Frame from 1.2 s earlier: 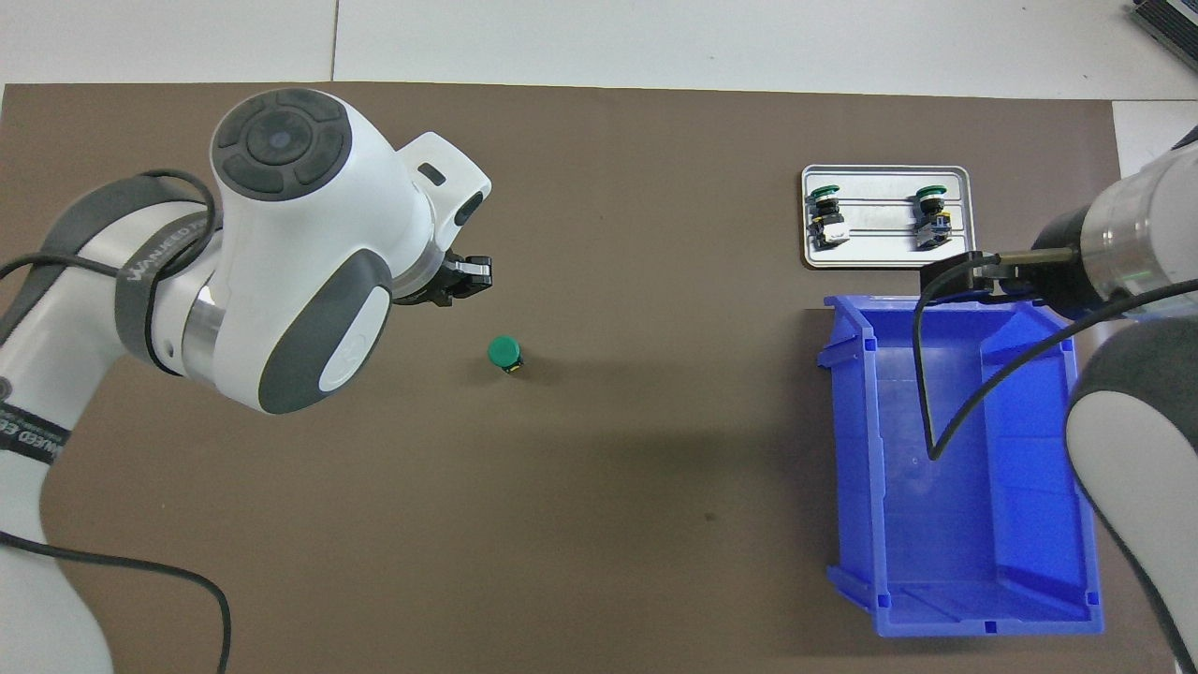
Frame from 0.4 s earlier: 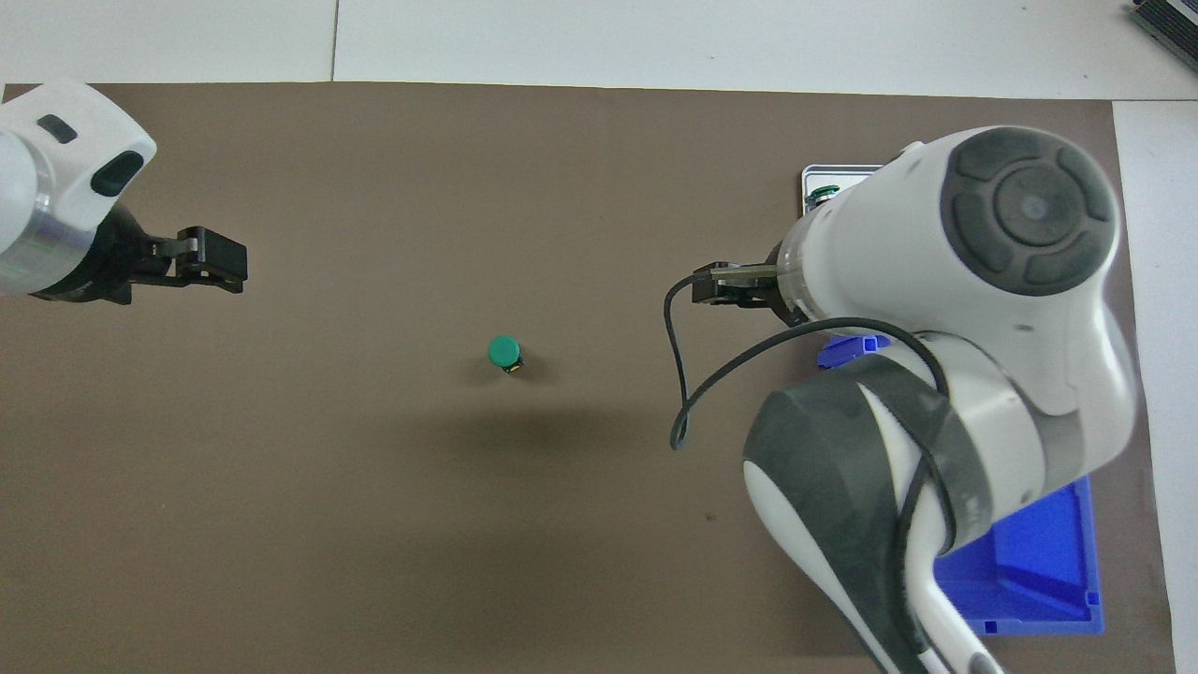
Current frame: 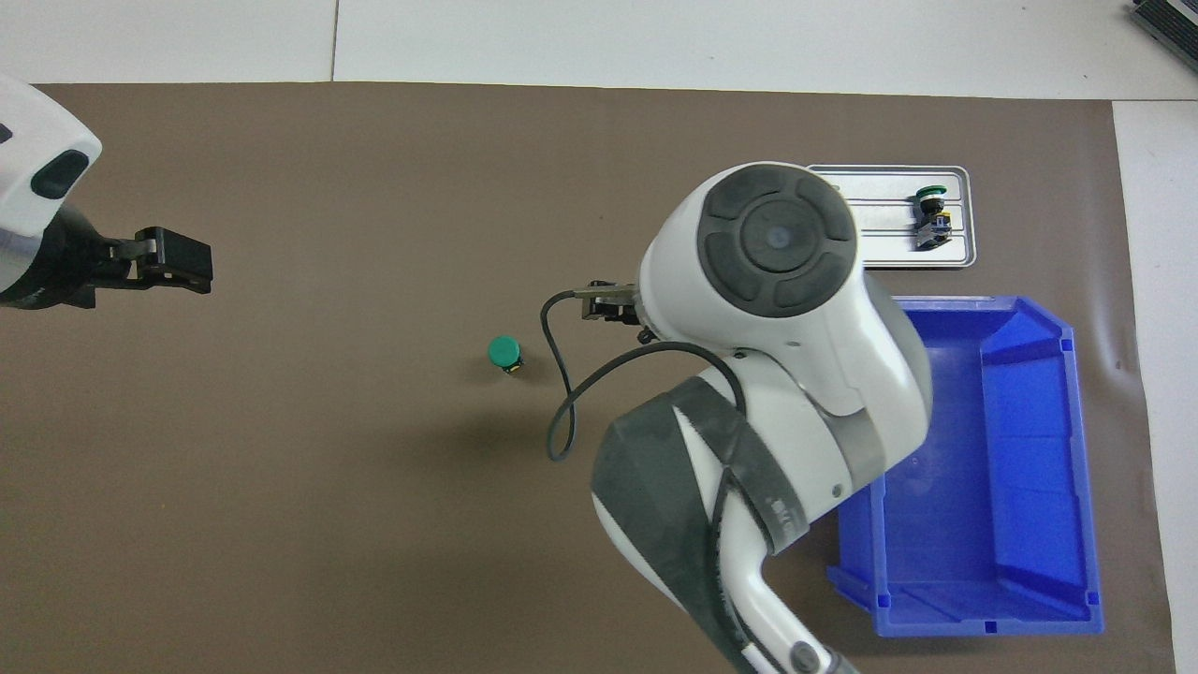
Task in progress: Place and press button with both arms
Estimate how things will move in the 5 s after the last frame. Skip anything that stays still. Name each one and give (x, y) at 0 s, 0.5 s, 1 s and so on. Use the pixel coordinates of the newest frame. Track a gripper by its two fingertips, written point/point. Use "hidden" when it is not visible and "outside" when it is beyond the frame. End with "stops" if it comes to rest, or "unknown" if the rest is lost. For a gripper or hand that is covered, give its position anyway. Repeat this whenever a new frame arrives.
green push button: (505, 354) hidden hidden hidden hidden hidden hidden hidden hidden (924, 358) (936, 374)
robot's left gripper: (210, 278)/(100, 292) (200, 294)/(87, 301) (215, 302)/(107, 306) (226, 316)/(120, 320) (217, 321)/(113, 328) (218, 326)/(115, 332) (207, 325)/(103, 332) stops
robot's right gripper: (656, 325)/(573, 320) (578, 337)/(504, 326) (539, 345)/(473, 336) (528, 342)/(467, 335) (523, 354)/(469, 350) (518, 356)/(481, 353) (527, 334)/(496, 331) (660, 280)/(625, 273) (850, 312)/(815, 307) (945, 357)/(914, 352) (962, 383)/(934, 376)

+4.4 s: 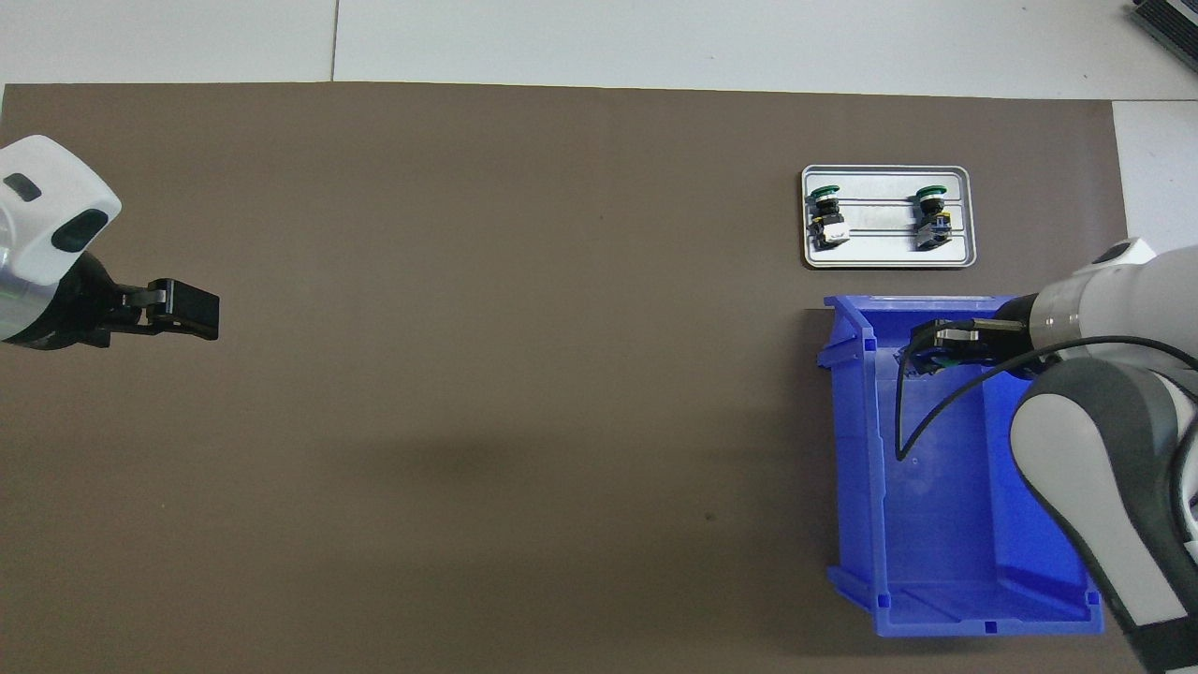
green push button: (923, 356) (934, 372) (939, 384) (933, 388) stops
robot's right gripper: (942, 352)/(911, 348) (962, 380)/(934, 374) (962, 387)/(934, 381) (949, 391)/(922, 383) (957, 393)/(916, 379) (1035, 360)/(960, 336) (1097, 321)/(1010, 297) (1171, 306)/(1070, 284) (1196, 338)/(1085, 324) (1176, 342)/(1068, 332) (1132, 331)/(1027, 325)

